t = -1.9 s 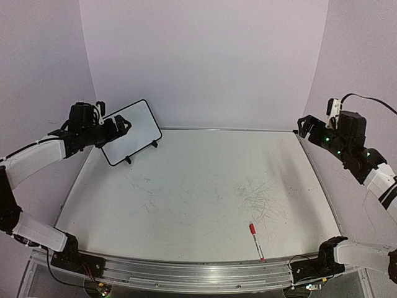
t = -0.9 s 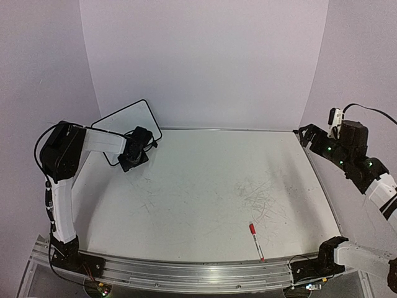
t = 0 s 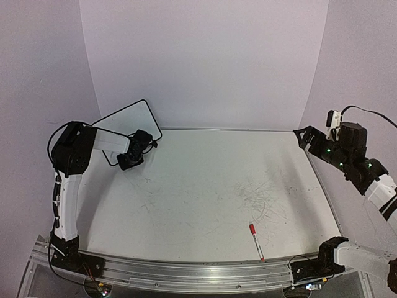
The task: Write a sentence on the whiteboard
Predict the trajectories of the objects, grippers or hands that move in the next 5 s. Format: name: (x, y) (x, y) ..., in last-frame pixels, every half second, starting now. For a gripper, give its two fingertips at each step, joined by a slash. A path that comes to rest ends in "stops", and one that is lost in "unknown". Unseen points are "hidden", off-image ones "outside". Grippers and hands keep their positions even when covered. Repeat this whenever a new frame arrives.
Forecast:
black-framed whiteboard: (127, 132) (128, 131) (144, 142) (164, 153) (183, 163) (183, 163) (184, 163) (193, 172) (200, 180) (201, 182) (202, 184)
robot's left gripper: (123, 165)/(130, 162) (126, 162)/(128, 161) (136, 177)/(139, 176) (169, 200)/(172, 200) (164, 211)/(183, 214) (150, 180)/(175, 181) (151, 158)/(179, 160) (150, 143)/(180, 146) (153, 137)/(183, 141) (155, 137)/(186, 141) (162, 137)/(191, 142)
robot's right gripper: (298, 132)/(316, 143) (296, 135)/(315, 145) (285, 146)/(304, 153) (251, 172)/(269, 174) (216, 194)/(233, 192) (206, 192)/(215, 189) (210, 191)/(212, 190) (220, 197)/(222, 196) (231, 204)/(233, 204) (233, 204)/(246, 199) (246, 233)/(260, 230)

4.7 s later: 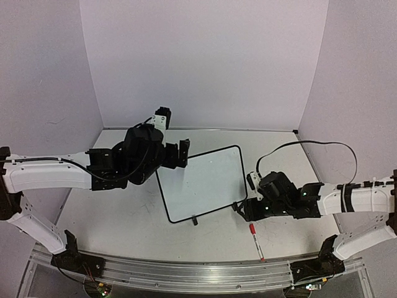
white marker pen: (257, 244) (257, 244) (257, 241) (258, 203) (238, 167) (225, 170) (224, 169) (220, 143) (219, 124) (222, 119) (225, 115)
red marker cap: (252, 228) hidden (249, 225) (250, 185) (224, 152) (207, 157) (207, 157) (200, 134) (197, 120) (199, 116) (201, 114)
robot's left gripper: (159, 139)/(188, 144) (163, 137)/(192, 142) (162, 135)/(191, 139) (163, 133)/(190, 134) (200, 142)/(213, 144) (213, 161)/(218, 160) (214, 161)/(215, 161) (205, 137)/(207, 137) (204, 118)/(205, 118) (204, 110)/(204, 109) (209, 112)/(208, 111)
robot's right gripper: (238, 211)/(251, 208) (249, 238)/(260, 236) (253, 240)/(256, 239) (255, 196)/(257, 196) (231, 163)/(233, 162) (220, 169)/(221, 167) (220, 169)/(221, 166) (236, 150)/(257, 145) (234, 125)/(236, 133) (223, 117)/(220, 122) (218, 112)/(216, 114)

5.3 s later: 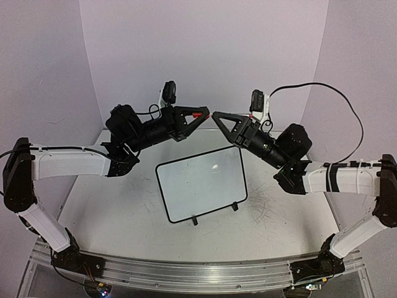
white marker pen: (226, 115) (251, 116) (276, 117) (300, 118) (301, 128) (293, 131) (292, 132) (290, 134) (294, 136) (282, 149) (272, 151)
red marker cap: (201, 115) (181, 115) (161, 114) (139, 111) hidden hidden hidden hidden (128, 191) stops
robot's left gripper: (209, 113)/(208, 112) (208, 114)/(208, 113) (194, 125)/(194, 124) (133, 113)/(134, 111) (124, 181)/(126, 180) (126, 193)/(128, 192) (127, 193)/(130, 192) (126, 193)/(131, 193) (117, 177)/(133, 176) (115, 156)/(137, 151) (127, 165)/(144, 161)
robot's right gripper: (214, 114)/(213, 116) (213, 112)/(213, 113) (235, 122)/(235, 123) (294, 104)/(296, 105) (291, 123)/(293, 124) (282, 129)/(283, 129) (281, 129)/(282, 130) (280, 132)/(281, 132) (284, 135)/(285, 135) (273, 148)/(275, 148) (259, 152)/(261, 152)

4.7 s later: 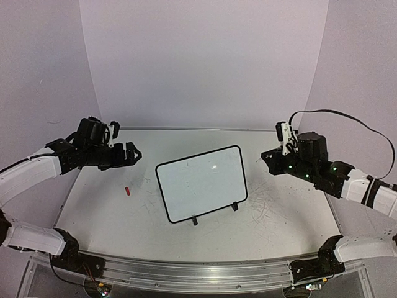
white marker pen: (274, 155) (271, 149) (269, 145) (253, 149) (208, 155) (192, 160) (180, 165) (177, 166) (177, 168) stops
robot's left gripper: (119, 160)/(140, 156) (131, 171)/(147, 167) (138, 179)/(150, 177) (146, 182)/(152, 180) (154, 180)/(157, 178) (159, 176)/(160, 176) stops
robot's right gripper: (263, 155)/(265, 155) (259, 150)/(261, 150) (259, 146)/(260, 146) (245, 149)/(247, 149) (197, 158)/(199, 157) (173, 171)/(174, 170) (170, 168)/(171, 167) (168, 167)/(170, 166) (168, 167)/(170, 166) (168, 172)/(169, 171) (165, 170)/(167, 169)

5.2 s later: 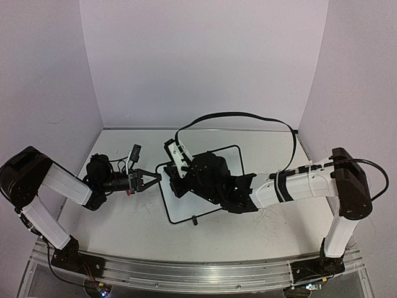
white marker pen: (174, 168) (174, 168) (174, 168) (175, 177) (176, 174) (176, 167) stops
robot's right gripper: (165, 169)/(167, 167) (166, 169)/(168, 168) (166, 169)/(168, 168) (167, 178)/(169, 176) (169, 179)/(171, 177) (166, 168)/(168, 167) (166, 169)/(168, 168) (166, 167)/(168, 166) (166, 169)/(168, 168) (168, 168)/(170, 166) (170, 168)/(172, 167)

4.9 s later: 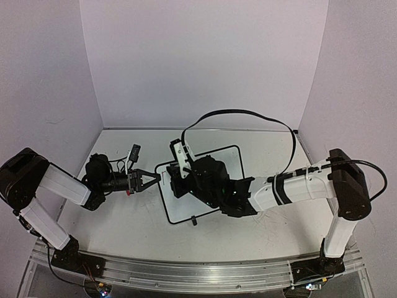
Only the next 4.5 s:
white marker pen: (176, 167) (177, 169) (177, 171) (175, 173) (178, 175) (182, 177) (185, 171) (183, 163) (182, 165) (184, 169)
robot's right gripper: (169, 168)/(171, 166) (171, 169)/(173, 168) (169, 173)/(171, 172) (167, 175)/(169, 174) (171, 175)/(173, 174) (174, 178)/(176, 177) (176, 170)/(179, 169) (174, 165)/(176, 164) (173, 167)/(175, 166) (176, 171)/(178, 170)

